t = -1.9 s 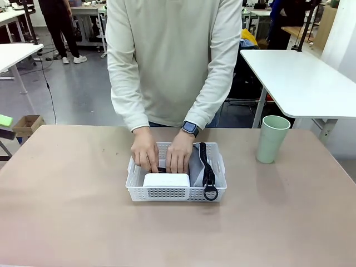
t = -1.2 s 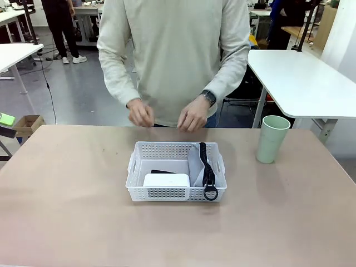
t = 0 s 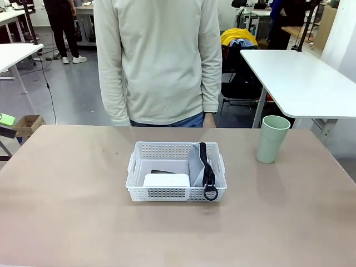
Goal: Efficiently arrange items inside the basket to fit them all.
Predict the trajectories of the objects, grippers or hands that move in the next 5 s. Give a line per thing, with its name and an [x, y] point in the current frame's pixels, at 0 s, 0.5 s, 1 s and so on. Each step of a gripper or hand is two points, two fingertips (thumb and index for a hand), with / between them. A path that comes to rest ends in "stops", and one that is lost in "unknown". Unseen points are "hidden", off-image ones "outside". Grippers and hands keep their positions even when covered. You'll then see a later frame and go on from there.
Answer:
hand on the left: outside outside outside [144, 132]/[141, 137] [155, 131]/[151, 137] stops
hand on the right: [204, 130]/[208, 137] [203, 130]/[208, 137] [205, 130]/[210, 137] [211, 130]/[215, 137] [218, 130]/[221, 137] stops
robot's right gripper: outside [350, 106]/[339, 117] [335, 115]/[327, 128] [305, 144]/[303, 158] [295, 148]/[291, 161] [285, 153]/[282, 168] [275, 153]/[272, 165] [269, 147]/[265, 158] [269, 139]/[265, 150] [270, 130]/[266, 143] [264, 136]/[264, 138]

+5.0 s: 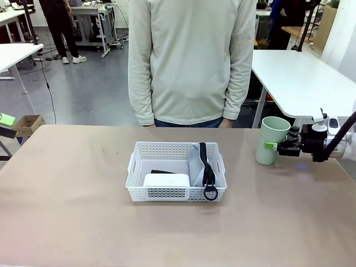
light green cup: [272, 140] [282, 142] [293, 144] [282, 141] [238, 129] [195, 117] [169, 127] [165, 131] [158, 135] [164, 142] [168, 149]
hand on the right: [218, 131]/[222, 137] [218, 131]/[222, 137] [218, 131]/[222, 137] [218, 131]/[222, 137] outside outside [214, 131]/[218, 137] [212, 131]/[216, 137] stops
robot's right gripper: [264, 136]/[264, 138] [266, 136]/[266, 142] [282, 133]/[291, 147] [288, 140]/[297, 156] [278, 127]/[285, 144] [189, 116]/[196, 136] [164, 123]/[171, 143] [160, 128]/[163, 146] [155, 131]/[152, 144] [162, 141]/[159, 153] [166, 146]/[164, 160]

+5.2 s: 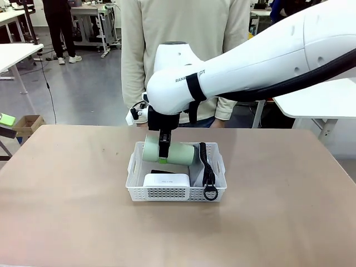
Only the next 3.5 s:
light green cup: [167, 151] [165, 154] [163, 157] [161, 160] stops
robot's right gripper: [166, 147]/[163, 161] [165, 149]/[162, 164] [166, 146]/[163, 163] [165, 146]/[163, 163] [167, 137]/[164, 154] [212, 117]/[207, 129] [304, 153]/[312, 149] [322, 178]/[331, 167]

